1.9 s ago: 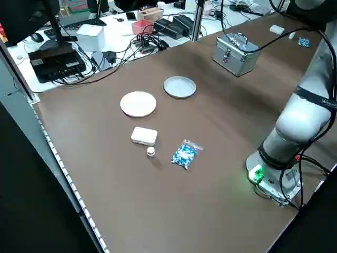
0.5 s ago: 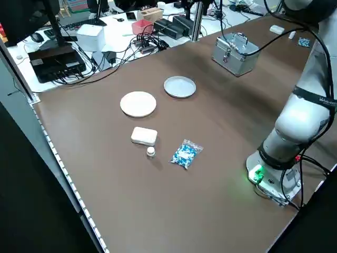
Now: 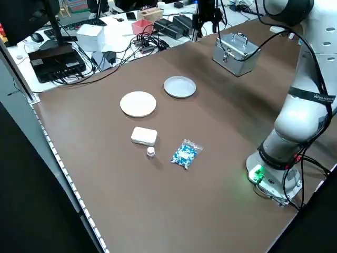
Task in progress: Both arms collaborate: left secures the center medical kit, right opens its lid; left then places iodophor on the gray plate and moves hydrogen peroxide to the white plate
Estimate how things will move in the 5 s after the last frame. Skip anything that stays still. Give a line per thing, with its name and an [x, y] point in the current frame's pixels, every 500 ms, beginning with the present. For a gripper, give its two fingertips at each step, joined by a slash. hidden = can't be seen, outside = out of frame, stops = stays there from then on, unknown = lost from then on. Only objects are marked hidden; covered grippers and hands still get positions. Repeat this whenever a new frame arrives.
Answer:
black robot gripper: [199, 37]/[215, 33] [201, 36]/[214, 36] [203, 36]/[214, 39] [208, 42]/[218, 45] [211, 48]/[222, 50] [214, 50]/[224, 53] [217, 52]/[227, 56] [219, 53]/[229, 57] [221, 53]/[231, 58] [223, 54]/[229, 58] [223, 54]/[227, 58]

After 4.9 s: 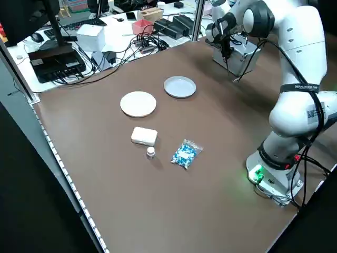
silver medical kit with hinged lid: [236, 54] [236, 54] [236, 54] [236, 54] [236, 54] [237, 53] [237, 51] [238, 50] [238, 49] stops

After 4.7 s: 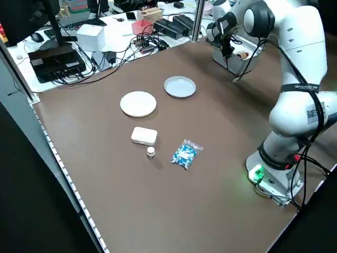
black robot gripper: [224, 55]/[227, 59] [224, 55]/[227, 59] [224, 55]/[227, 59] [223, 55]/[228, 59] [220, 48]/[228, 53] [222, 41]/[233, 46] [233, 39]/[245, 44] [239, 40]/[251, 44] [241, 43]/[251, 48] [242, 47]/[252, 52] [243, 51]/[252, 56]

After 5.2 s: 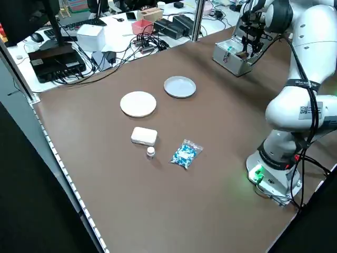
brown iodophor bottle with orange cap: [243, 56] [243, 56] [243, 56] [243, 56] [244, 56] [244, 55] [243, 53] [238, 46] [228, 33] [213, 30] [196, 28]
black robot gripper: [244, 53]/[252, 57] [244, 53]/[252, 57] [244, 53]/[252, 57] [245, 54]/[251, 57] [246, 54]/[250, 57] [246, 54]/[250, 56] [246, 51]/[249, 54] [241, 44]/[244, 46] [232, 30]/[235, 33] [217, 27]/[220, 29] [200, 25]/[204, 28]

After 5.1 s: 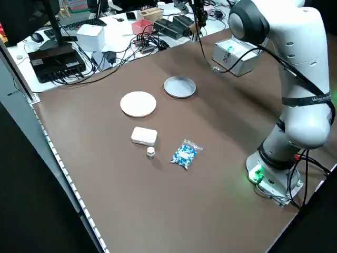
brown iodophor bottle with orange cap: [194, 27] [190, 35] [186, 42] [182, 49] [178, 56] hidden hidden hidden hidden [182, 82] [182, 82]
black robot gripper: [198, 25]/[202, 27] [193, 32]/[197, 34] [188, 39]/[192, 41] [183, 46]/[188, 48] [179, 53]/[183, 54] [178, 62]/[184, 64] [178, 71]/[184, 73] [177, 77]/[185, 80] [177, 79]/[185, 81] [177, 81]/[185, 83] [176, 80]/[187, 83]

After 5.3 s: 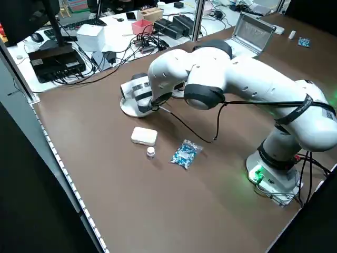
black robot gripper: [175, 80]/[188, 84] [176, 69]/[189, 73] [186, 53]/[197, 57] [199, 35]/[209, 39] [209, 33]/[216, 37] [218, 34]/[223, 38] [227, 36]/[229, 40] [232, 37]/[234, 40] [233, 39]/[237, 40] [232, 42]/[238, 41] [231, 45]/[240, 41]

